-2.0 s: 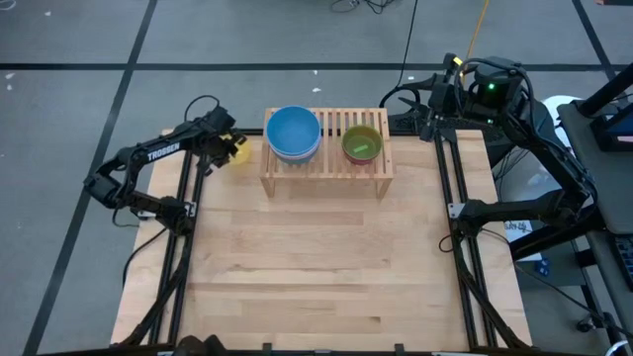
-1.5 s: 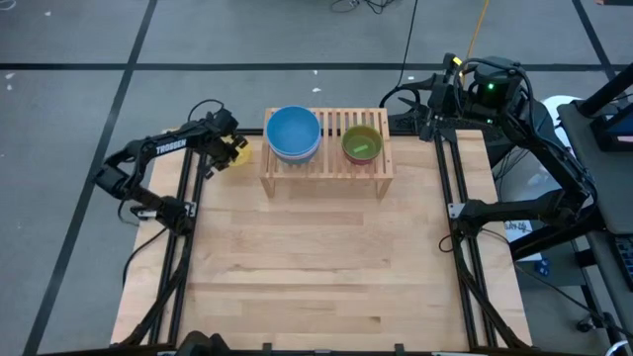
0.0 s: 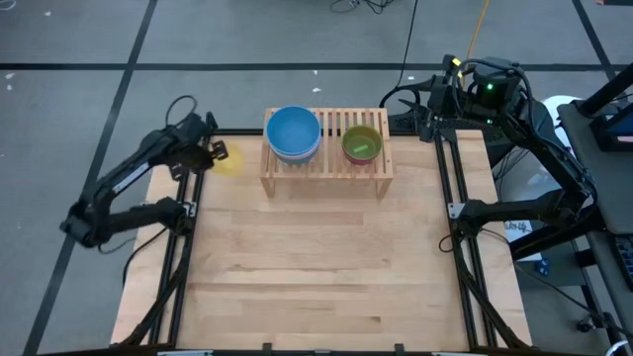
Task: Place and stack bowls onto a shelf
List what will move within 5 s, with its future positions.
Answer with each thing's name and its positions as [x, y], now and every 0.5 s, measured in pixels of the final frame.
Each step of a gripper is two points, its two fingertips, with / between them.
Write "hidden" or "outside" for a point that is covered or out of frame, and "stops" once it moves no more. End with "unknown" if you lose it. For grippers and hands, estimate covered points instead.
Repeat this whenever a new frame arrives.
translucent yellow bowl: [226, 157] [241, 160] [257, 162] [278, 171] [315, 198] [330, 211] [333, 222] [336, 228] [335, 228] [336, 226] [339, 221]
robot's left gripper: [213, 166]/[213, 166] [206, 162]/[206, 162] [211, 150]/[211, 150] [272, 159]/[272, 159] [307, 192]/[307, 192] [321, 202]/[321, 202] [323, 212]/[323, 212] [326, 219]/[326, 219] [326, 220]/[326, 220] [329, 217]/[330, 218] [332, 209]/[334, 211]
robot's right gripper: [399, 98]/[403, 88] [399, 98]/[403, 87] [397, 112]/[399, 101] [394, 147]/[393, 136] [393, 196]/[388, 187] [378, 221]/[371, 214] [368, 232]/[361, 225] [360, 235]/[353, 228] [355, 235]/[352, 232] [357, 236]/[357, 236] [357, 235]/[357, 235]

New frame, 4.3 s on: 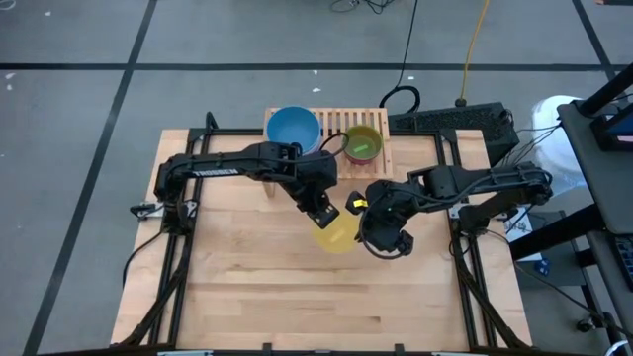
translucent yellow bowl: [335, 228] [338, 223] [341, 218] [343, 213] [353, 180] [362, 147] [365, 131] [361, 134] [361, 136] [364, 141] [364, 141]
robot's left gripper: [327, 219]/[327, 219] [333, 212]/[335, 215] [332, 203]/[333, 206] [332, 198]/[333, 201] [315, 187]/[316, 190] [285, 162]/[285, 165] [268, 153]/[269, 156] [267, 154]/[268, 157] [266, 155]/[267, 158] [258, 157]/[259, 160] [243, 158]/[243, 163]
robot's right gripper: [355, 235]/[355, 235] [357, 236]/[357, 236] [357, 233]/[357, 233] [359, 227]/[359, 227] [364, 190]/[364, 190] [374, 154]/[374, 154] [369, 147]/[369, 147] [365, 151]/[365, 151] [364, 151]/[363, 146] [371, 154]/[369, 147] [384, 128]/[384, 120]

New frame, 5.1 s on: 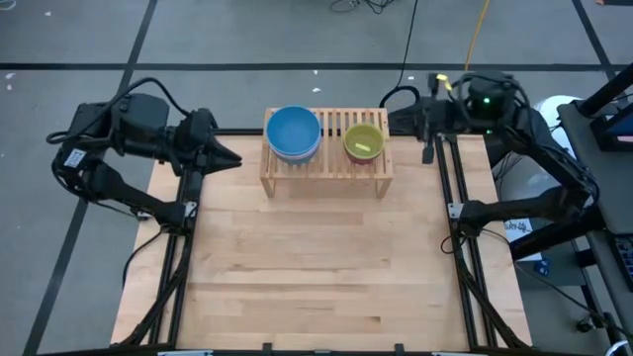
robot's left gripper: [243, 160]/[243, 164] [229, 161]/[228, 165] [178, 159]/[176, 164] [130, 165]/[128, 169] [111, 173]/[109, 177] [106, 193]/[104, 198] [111, 210]/[110, 215] [132, 215]/[132, 220] [185, 196]/[185, 200] [222, 186]/[222, 190] [238, 185]/[238, 189]
robot's right gripper: [387, 124]/[388, 116] [402, 125]/[403, 118] [454, 124]/[457, 117] [495, 137]/[497, 131] [501, 144]/[504, 138] [526, 155]/[528, 150] [515, 166]/[516, 161] [492, 162]/[494, 157] [457, 157]/[459, 153] [432, 158]/[434, 154] [413, 164]/[415, 160]

